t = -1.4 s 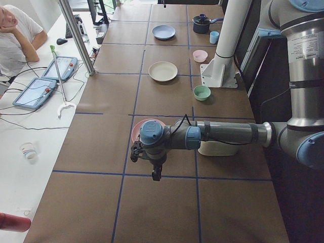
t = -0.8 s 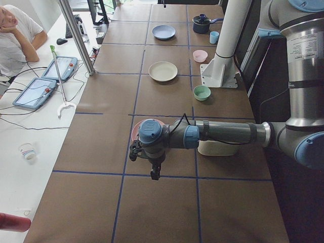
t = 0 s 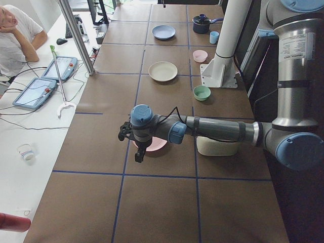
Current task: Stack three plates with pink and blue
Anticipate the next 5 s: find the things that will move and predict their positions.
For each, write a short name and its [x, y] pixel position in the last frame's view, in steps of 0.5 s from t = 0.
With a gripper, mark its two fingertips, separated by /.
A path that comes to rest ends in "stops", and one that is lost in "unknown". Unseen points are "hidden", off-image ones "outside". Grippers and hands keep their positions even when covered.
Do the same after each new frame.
pink plate: [150, 135] [150, 135] [151, 135] [152, 132] [153, 120] [155, 98] [156, 75] [158, 71] [160, 71] [162, 70] [163, 70]
robot's left gripper: [142, 160]/[148, 145] [146, 160]/[149, 145] [149, 158]/[151, 144] [150, 152]/[150, 148] [149, 136]/[149, 135] [143, 104]/[143, 103] [157, 82]/[157, 82] [164, 78]/[164, 78] [163, 80]/[162, 75] [158, 89]/[159, 79] [149, 111]/[154, 100]

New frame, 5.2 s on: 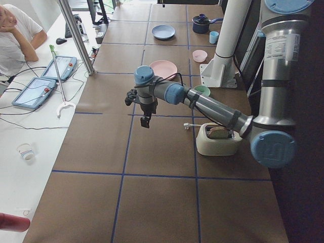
blue plate: [164, 32] [164, 32] [164, 32] [164, 32] [164, 32] [164, 33] [160, 40] [155, 47] [151, 54] [155, 60] [160, 66]
robot's left gripper: [148, 127]/[155, 114] [163, 170]/[169, 153] [166, 175]/[170, 156] stops
robot's right gripper: [167, 15]/[165, 11] [166, 15]/[166, 11] [167, 23]/[167, 21] [167, 32]/[167, 29] [167, 35]/[167, 33] [166, 35]/[166, 34] [164, 34]/[164, 34] [154, 40]/[154, 40] [153, 51]/[153, 51] [162, 63]/[162, 63] [164, 64]/[165, 64]

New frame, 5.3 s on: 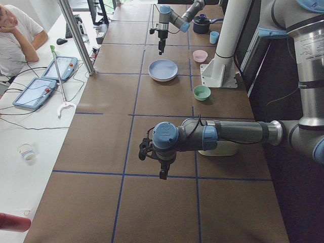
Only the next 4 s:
robot's left gripper: [165, 174]/[169, 156] [163, 174]/[166, 155] [161, 175]/[164, 156] [160, 176]/[163, 158] [161, 179]/[164, 160] stops
robot's right gripper: [161, 58]/[163, 57] [155, 49]/[156, 46] [154, 29]/[154, 26] [164, 15]/[162, 12] [168, 11]/[167, 8] stops

